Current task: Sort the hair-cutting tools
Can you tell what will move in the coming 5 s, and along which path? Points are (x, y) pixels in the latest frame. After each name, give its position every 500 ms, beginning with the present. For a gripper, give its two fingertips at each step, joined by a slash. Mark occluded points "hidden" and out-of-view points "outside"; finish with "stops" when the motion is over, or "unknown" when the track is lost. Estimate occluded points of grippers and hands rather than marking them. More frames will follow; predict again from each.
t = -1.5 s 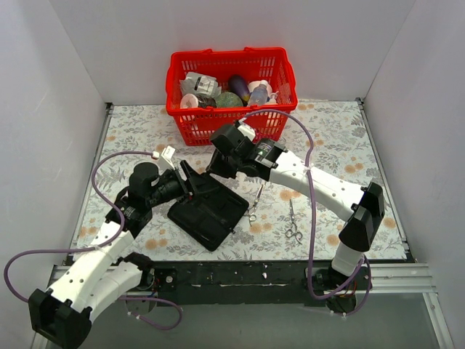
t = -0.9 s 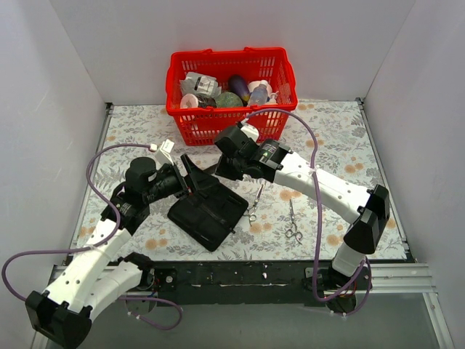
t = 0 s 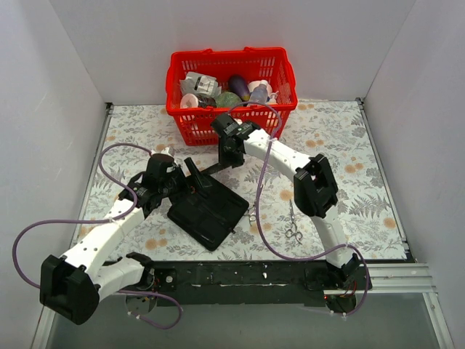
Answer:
black zip tool case: (209, 212) (209, 212) (209, 212) (209, 212) (209, 212) (208, 209) (229, 181) (280, 171) (293, 175) stops
robot's left gripper: (191, 194)/(209, 183) (191, 196)/(209, 185) (192, 197)/(209, 186) (194, 198)/(211, 186) (194, 198)/(212, 186) (194, 197)/(211, 186) (194, 195)/(211, 184) (195, 195)/(212, 184) (196, 193)/(214, 182) (194, 178)/(212, 166) (203, 180)/(212, 168)
robot's right gripper: (224, 167)/(233, 167) (247, 199)/(257, 196) (245, 182)/(259, 179) (236, 194)/(245, 190) (228, 200)/(234, 197) (227, 204)/(227, 204) (245, 176)/(245, 176) (295, 180)/(295, 180) (303, 179)/(310, 185) (312, 169)/(330, 180) (316, 173)/(336, 183)

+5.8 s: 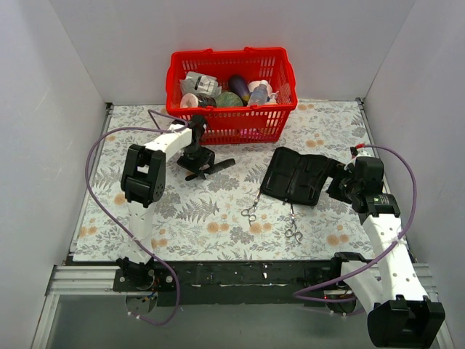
black comb: (212, 169) (212, 168) (211, 167) (211, 167) (210, 167) (209, 167) (202, 169) stops
robot's left gripper: (204, 178)/(211, 168) (210, 177)/(217, 167) (220, 164)/(222, 161) (223, 157)/(224, 153) (220, 155)/(220, 155) (215, 161)/(215, 160) (220, 199)/(221, 199) (206, 166)/(217, 159) (182, 167)/(198, 157) (186, 161)/(204, 155) (196, 163)/(214, 159)
robot's right gripper: (311, 182)/(330, 189) (310, 183)/(329, 190) (310, 185)/(326, 191) (307, 187)/(324, 192) (306, 188)/(322, 192) (305, 188)/(321, 193) (305, 187)/(321, 191) (285, 192)/(301, 193) (279, 192)/(296, 192) (278, 197)/(295, 197) (278, 200)/(295, 199)

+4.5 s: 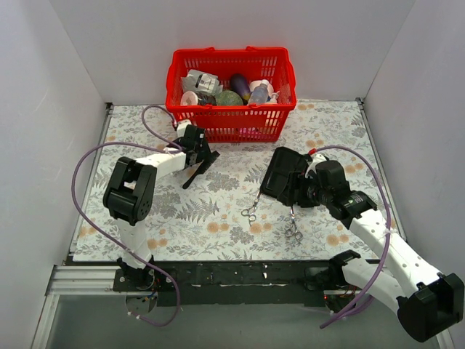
black comb: (202, 169) (202, 169) (202, 169) (202, 169) hidden hidden (248, 277) stops
silver scissors: (254, 206) (254, 206) (254, 206) (254, 206) (254, 206) (254, 206) (259, 215) (263, 222) stops
robot's left gripper: (187, 161)/(204, 155) (196, 163)/(214, 159) (185, 165)/(202, 157) (186, 162)/(200, 152) (194, 171)/(210, 164) (200, 187)/(217, 181) (223, 230)/(242, 231) (218, 220)/(241, 218) (210, 185)/(234, 177) (207, 191)/(231, 185) (207, 196)/(230, 191)
robot's right gripper: (278, 197)/(295, 197) (278, 200)/(294, 199) (276, 201)/(293, 200) (276, 205)/(292, 204) (276, 205)/(292, 203) (276, 205)/(293, 204) (278, 199)/(295, 198) (273, 216)/(289, 213) (253, 256)/(272, 251) (231, 253)/(254, 254) (241, 263)/(264, 265)

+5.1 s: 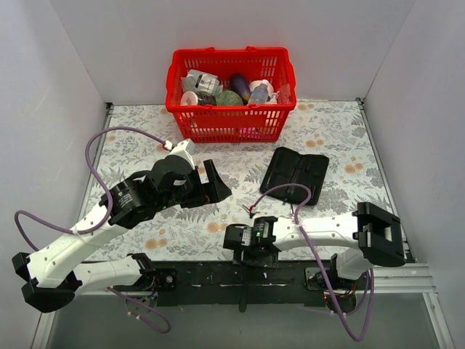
black comb: (248, 277) (248, 277) (248, 275) (249, 268) (270, 230) (267, 182) (261, 172) (258, 170) (261, 178) (258, 176) (252, 173)
robot's left gripper: (207, 196)/(231, 191) (207, 197)/(231, 192) (207, 197)/(231, 192) (210, 194)/(234, 188) (202, 174)/(224, 168) (229, 199)/(244, 200) (254, 195)/(265, 201) (256, 194)/(266, 200) (251, 188)/(264, 194) (255, 192)/(267, 197) (259, 197)/(261, 197)
robot's right gripper: (241, 264)/(265, 266) (239, 266)/(259, 267) (242, 266)/(253, 266) (243, 256)/(253, 256) (270, 214)/(280, 217) (266, 167)/(275, 169) (254, 159)/(263, 161) (254, 158)/(264, 159) (256, 165)/(266, 166) (251, 162)/(261, 163) (244, 160)/(254, 161)

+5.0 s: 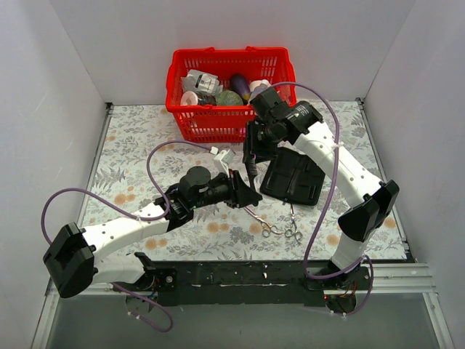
black comb: (252, 173) (255, 175) (267, 205) (272, 229) (270, 236) (270, 236) (270, 236) (271, 236) (275, 233) (290, 222) (314, 203)
robot's left gripper: (260, 196)/(262, 197) (258, 200)/(258, 200) (260, 223)/(260, 224) (247, 253)/(247, 254) (241, 257)/(240, 257) (240, 257)/(240, 257) (240, 257)/(239, 257) (240, 257)/(239, 257) (243, 255)/(236, 259) (266, 205)/(276, 214) (261, 179)/(281, 179)
robot's right gripper: (244, 161)/(254, 161) (247, 161)/(263, 161) (270, 184)/(291, 180) (292, 204)/(312, 194) (296, 230)/(307, 216) (287, 228)/(290, 220) (289, 233)/(291, 226) (289, 232)/(290, 229) (288, 229)/(288, 229) (303, 221)/(303, 221) (327, 208)/(327, 208)

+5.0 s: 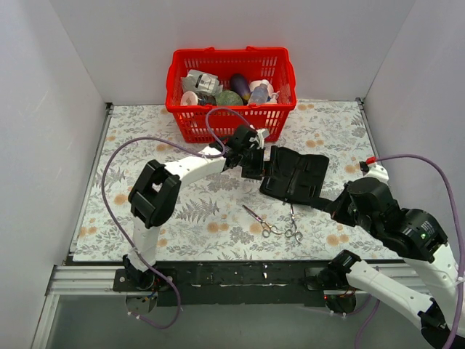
black zip tool case: (294, 176) (294, 176) (294, 176) (294, 176) (294, 176) (294, 177) (296, 178) (281, 176) (274, 177) stops
black comb: (316, 202) (312, 193) (312, 194) (310, 197) (309, 201) (309, 203) (311, 204) (307, 203) (297, 185) (310, 156) (307, 148)
robot's left gripper: (261, 179)/(282, 178) (255, 171)/(274, 168) (285, 157)/(302, 154) (294, 150)/(311, 152) (298, 146)/(317, 155) (290, 148)/(308, 159) (271, 154)/(291, 164) (235, 169)/(258, 174) (222, 176)/(246, 180) (232, 163)/(255, 166) (246, 170)/(262, 172)
robot's right gripper: (328, 206)/(328, 206) (323, 196)/(323, 196) (323, 198)/(323, 198) (319, 202)/(319, 202) (314, 206)/(314, 206) (316, 208)/(316, 208) (316, 205)/(316, 205) (315, 206)/(315, 206) (306, 198)/(306, 198) (315, 145)/(315, 145) (312, 155)/(312, 155)

